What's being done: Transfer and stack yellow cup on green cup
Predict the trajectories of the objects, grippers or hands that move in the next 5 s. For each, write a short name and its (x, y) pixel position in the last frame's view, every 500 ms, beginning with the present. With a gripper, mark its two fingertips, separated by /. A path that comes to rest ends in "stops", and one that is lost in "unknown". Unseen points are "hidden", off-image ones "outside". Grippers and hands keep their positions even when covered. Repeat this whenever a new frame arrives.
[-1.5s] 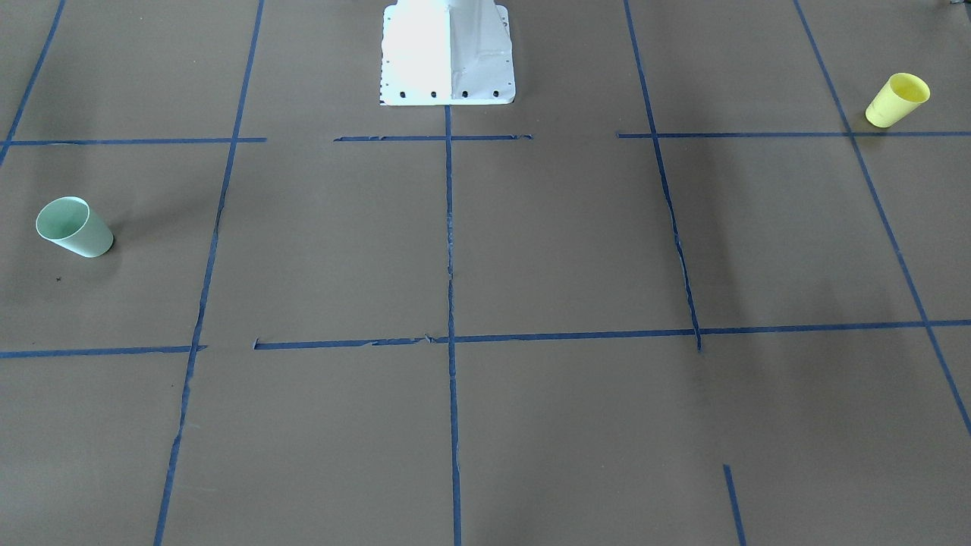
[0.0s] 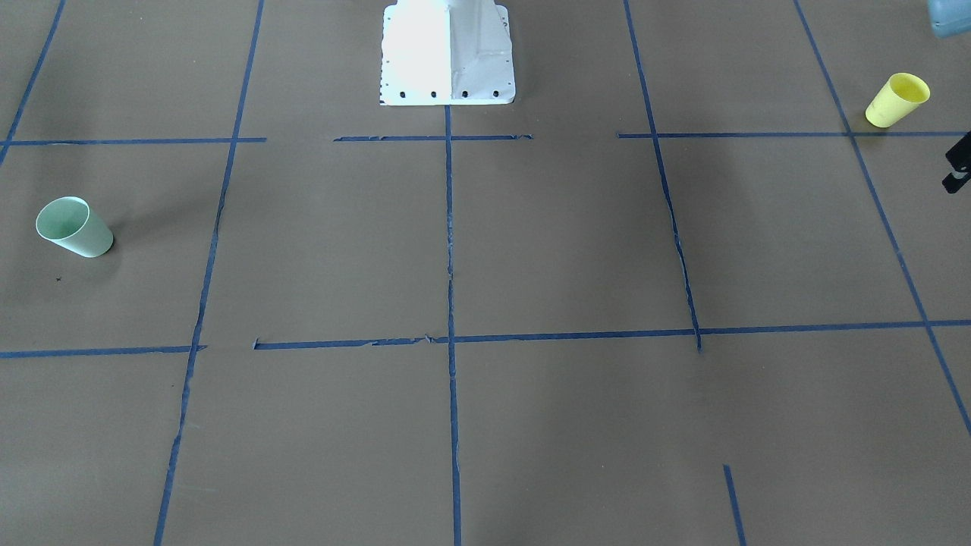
yellow cup: (897, 100) (897, 100) (897, 100) (897, 100) (897, 100) (897, 100) (897, 100) (899, 100) (903, 100) (907, 100) (936, 96)
robot's left gripper: outside/(949, 189) (921, 153)/(867, 178) (867, 131)/(836, 168) (847, 96)/(842, 135) (837, 86)/(847, 117) (847, 91)/(856, 119) (861, 95)/(867, 124) (881, 92)/(887, 122) (893, 95)/(899, 125) (905, 99)/(911, 128) (931, 100)/(935, 123)

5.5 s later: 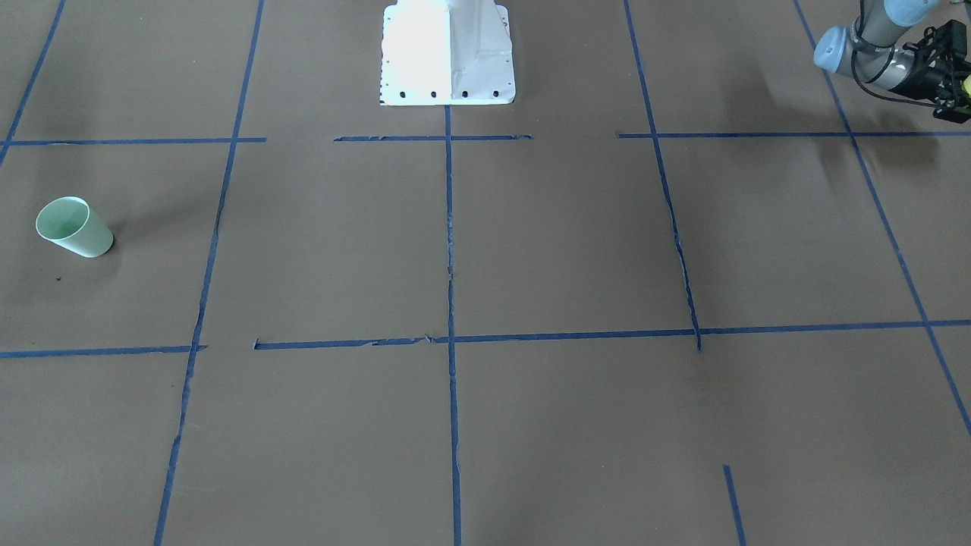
yellow cup: (969, 91) hidden hidden hidden hidden hidden (713, 344) (610, 314) (531, 299) (451, 284) (439, 276)
robot's left gripper: outside outside outside outside outside outside/(916, 400) (738, 385)/(676, 379) (611, 328)/(551, 327) (520, 323)/(464, 325) (478, 318)/(427, 321) (459, 300)/(409, 302)
robot's right gripper: outside outside outside outside outside outside outside outside (45, 190)/outside (189, 201)/(114, 211) (324, 278)/(240, 277)

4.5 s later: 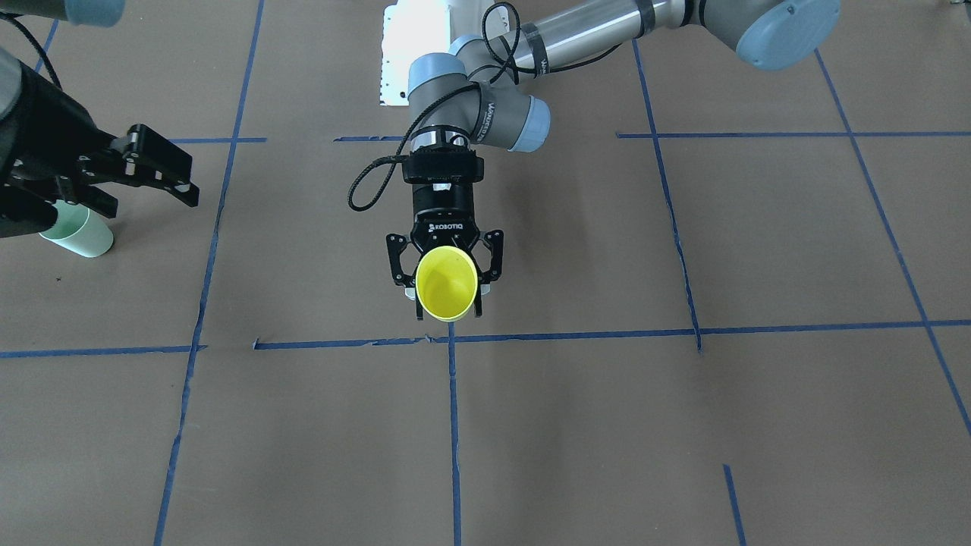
yellow cup: (446, 284) (439, 275) (431, 267) (431, 267) (431, 267) (431, 267) (432, 267) (432, 267) (437, 269) (442, 270) (428, 275)
robot's left gripper: (477, 317)/(425, 320) (459, 299)/(409, 301) (458, 298)/(409, 300) (458, 298)/(409, 300) (458, 298)/(409, 300) (459, 299)/(410, 301) (460, 299)/(411, 301) (460, 300)/(411, 302) (462, 299)/(411, 301) (474, 294)/(406, 298) (481, 296)/(415, 300)
robot's right gripper: (198, 205)/(121, 215) (332, 281)/(248, 279) (423, 282)/(342, 283) (431, 275)/(356, 278) (428, 269)/(360, 273) (430, 270)/(372, 274) (422, 271)/(382, 274) (413, 272)/(390, 274) (405, 273)/(403, 273) (411, 274)/(409, 274) (436, 279)/(433, 279)

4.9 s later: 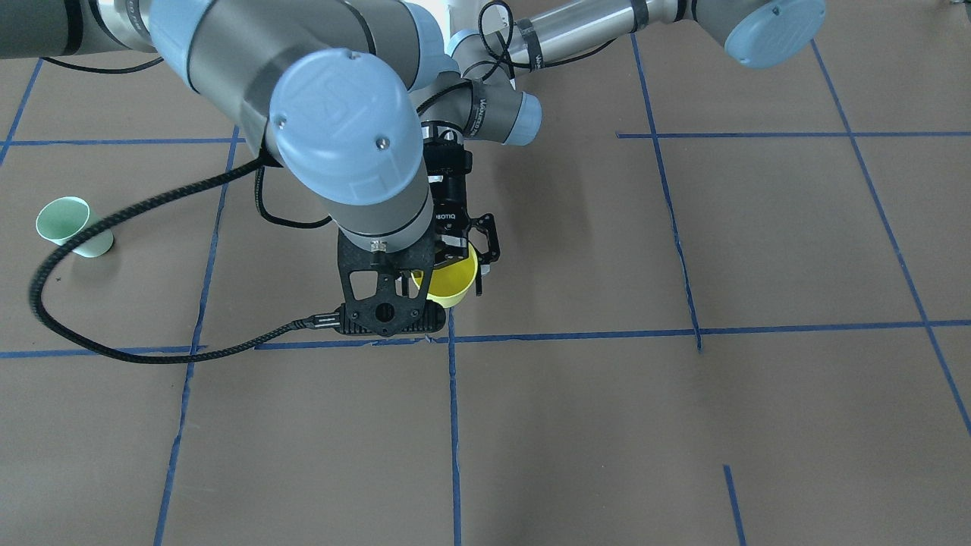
yellow cup: (446, 271) (379, 286) (312, 300) (225, 279) (129, 239) (32, 199) (33, 196) (38, 195) (43, 197) (52, 207) (60, 217)
robot's left gripper: (480, 296)/(413, 299) (492, 303)/(426, 308) (556, 351)/(485, 353) (653, 399)/(579, 393) (744, 388)/(671, 370) (774, 360)/(709, 338) (786, 344)/(724, 327) (783, 340)/(720, 326) (782, 340)/(720, 325) (781, 336)/(718, 320) (804, 327)/(742, 310)
robot's right gripper: (431, 276)/(429, 276) (395, 297)/(392, 297) (254, 305)/(251, 305) (116, 263)/(114, 264) (22, 228)/(19, 229) outside outside (6, 197)/(4, 198) (7, 194)/(5, 194) (29, 188)/outside outside

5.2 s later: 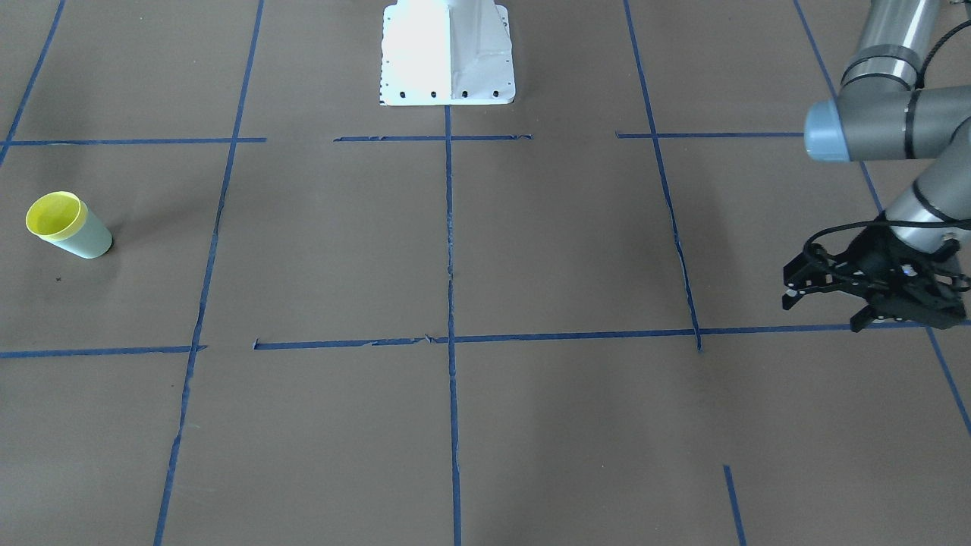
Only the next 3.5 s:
robot's left gripper: (851, 325)/(789, 305) outside/(950, 272) outside outside outside stops

